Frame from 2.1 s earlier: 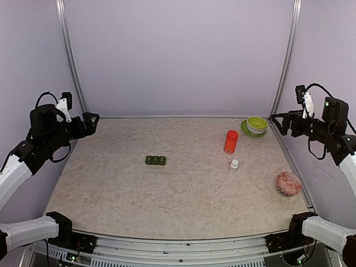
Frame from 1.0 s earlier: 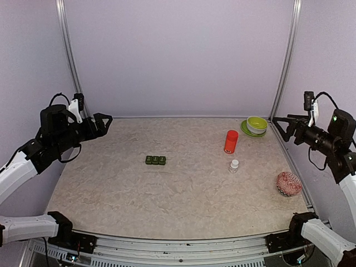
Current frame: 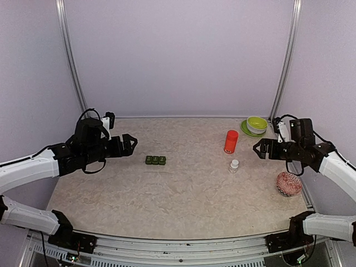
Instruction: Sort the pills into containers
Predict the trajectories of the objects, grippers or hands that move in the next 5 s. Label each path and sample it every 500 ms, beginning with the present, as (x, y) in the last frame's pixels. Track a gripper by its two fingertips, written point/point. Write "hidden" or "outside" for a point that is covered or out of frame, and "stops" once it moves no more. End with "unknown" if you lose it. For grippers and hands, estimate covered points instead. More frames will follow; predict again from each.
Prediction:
green three-compartment pill organizer: (156, 160) (156, 160) (156, 160) (156, 160) (156, 160) (157, 161) (163, 162) (180, 165) (188, 165) stops
robot's left gripper: (117, 143)/(136, 141) (126, 150)/(146, 149) (132, 155)/(152, 155) (133, 152)/(153, 151) (134, 153)/(152, 151) (143, 159)/(158, 158) (154, 162)/(168, 162) (172, 167)/(184, 169) (168, 164)/(184, 166) (154, 164)/(170, 166) (143, 164)/(160, 166)
robot's right gripper: (254, 148)/(272, 149) (242, 159)/(262, 157) (238, 155)/(258, 153) (229, 157)/(247, 153) (229, 156)/(247, 151) (229, 154)/(247, 149) (227, 155)/(244, 150) (221, 160)/(238, 152) (210, 170)/(225, 157) (187, 163)/(200, 152) (181, 163)/(190, 155)

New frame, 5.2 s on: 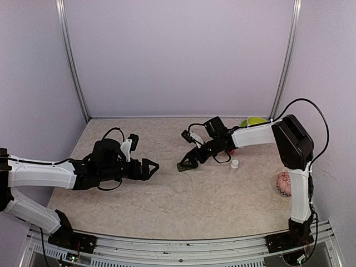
green three-compartment pill organizer: (187, 166) (188, 166) (188, 166) (188, 166) (186, 167) (179, 166) (180, 172) (181, 178) stops
robot's left gripper: (141, 164)/(158, 166) (140, 166)/(157, 167) (142, 170)/(159, 172) (142, 173)/(159, 175) (144, 174)/(161, 176) (150, 175)/(165, 177) (162, 174)/(171, 176) (169, 176)/(173, 177) (171, 178)/(174, 178) stops
robot's right gripper: (181, 165)/(190, 157) (184, 172)/(192, 163) (188, 176)/(196, 165) (191, 175)/(195, 167) (192, 175)/(195, 169) (185, 176)/(188, 167) (187, 186)/(190, 176) (187, 188)/(190, 177) (188, 189)/(191, 178) (187, 190)/(191, 179) (186, 194)/(192, 176)

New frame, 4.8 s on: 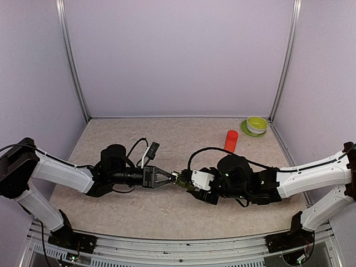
robot's right gripper: (187, 192)/(191, 177) (182, 192)/(189, 171) (180, 187)/(185, 170) (178, 186)/(182, 171) (179, 184)/(181, 173) (178, 188)/(181, 176) (178, 191)/(181, 175) (179, 190)/(183, 173) (180, 185)/(182, 176) stops

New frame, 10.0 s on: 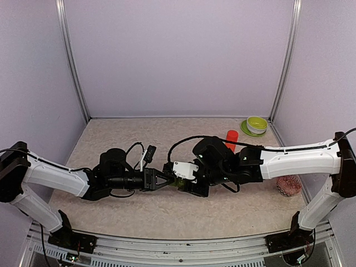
green three-compartment pill organizer: (180, 182) (180, 182) (180, 182) (181, 183) (181, 183) (181, 182) (181, 182) (184, 181) (189, 178) (190, 176) (190, 174)
robot's left gripper: (171, 180)/(173, 179) (170, 179)/(172, 178) (170, 179)/(172, 178) (170, 180)/(172, 180) (170, 181)/(172, 180) (170, 180)/(173, 179) (170, 180)/(173, 179) (172, 179)/(174, 179) (177, 176)/(178, 175) (180, 176)/(180, 174) (179, 175)/(180, 173)
robot's right gripper: (179, 190)/(181, 177) (180, 189)/(183, 173) (181, 190)/(183, 175) (180, 189)/(181, 179) (180, 190)/(181, 180) (181, 189)/(182, 179) (180, 191)/(183, 177) (192, 195)/(196, 168) (195, 193)/(201, 163) (191, 186)/(195, 159) (186, 186)/(190, 168)

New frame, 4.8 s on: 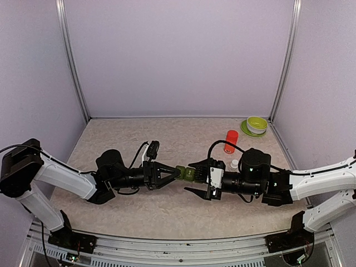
robot's right gripper: (185, 189)/(189, 167) (188, 185)/(193, 167) (188, 184)/(191, 169) (186, 184)/(187, 172) (185, 184)/(187, 171) (188, 180)/(193, 161) (192, 172)/(200, 151) (197, 164)/(207, 145) (197, 166)/(207, 148) (198, 169)/(206, 151) (203, 159)/(217, 139)

